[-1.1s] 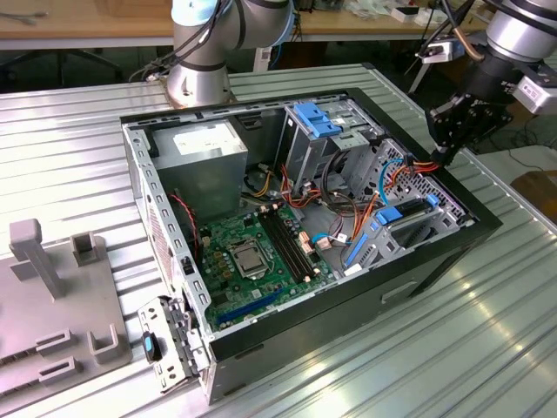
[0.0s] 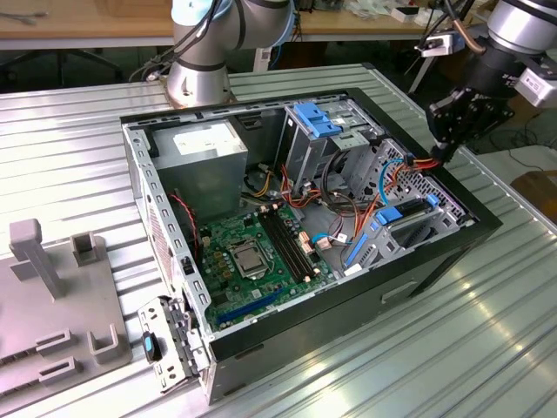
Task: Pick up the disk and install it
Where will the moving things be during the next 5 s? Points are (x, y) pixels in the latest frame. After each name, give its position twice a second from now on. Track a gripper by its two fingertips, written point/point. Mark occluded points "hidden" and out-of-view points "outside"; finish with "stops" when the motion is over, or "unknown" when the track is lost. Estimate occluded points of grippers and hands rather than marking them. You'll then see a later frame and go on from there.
black SATA power connector with colored wires: (438, 160) (437, 161) (437, 161) (437, 161) (436, 162) (434, 164) (431, 166) stops
gripper: (436, 156)/(440, 156) (435, 157)/(439, 157) (435, 157)/(439, 157) (435, 158)/(440, 158) (436, 158)/(440, 158) (436, 158)/(440, 159) (429, 161)/(433, 161) (429, 162)/(433, 163) stops

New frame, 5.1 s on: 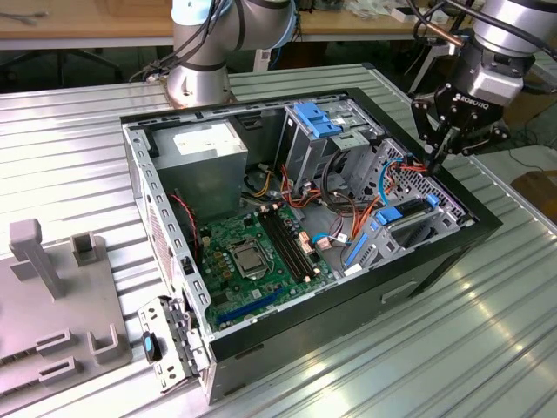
black SATA power connector with colored wires: (429, 170) (428, 170) (428, 170) (427, 171) (423, 173) (422, 175) (423, 177) (424, 180) (426, 182) stops
gripper: (429, 164)/(433, 166) (428, 165)/(433, 167) (428, 166)/(433, 168) (428, 167)/(432, 169) (423, 169)/(427, 171) (422, 169)/(426, 172) (422, 170)/(426, 173) (423, 172)/(427, 175) (427, 177)/(431, 180) (431, 181)/(435, 184) (433, 181)/(437, 183)

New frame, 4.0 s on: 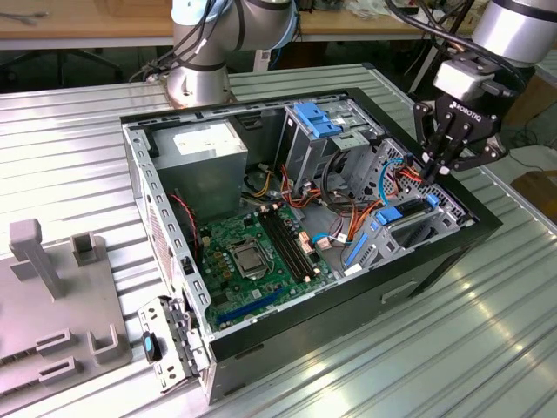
black SATA power connector with colored wires: (426, 182) (427, 184) (428, 185) (428, 187) (425, 189) (421, 192) (419, 193) (418, 195) stops
gripper: (427, 177)/(431, 180) (431, 181)/(435, 184) (433, 181)/(437, 183) (434, 181)/(437, 184) (428, 183)/(431, 186) (425, 186)/(429, 189) (422, 188)/(426, 191) (422, 190)/(425, 193) stops

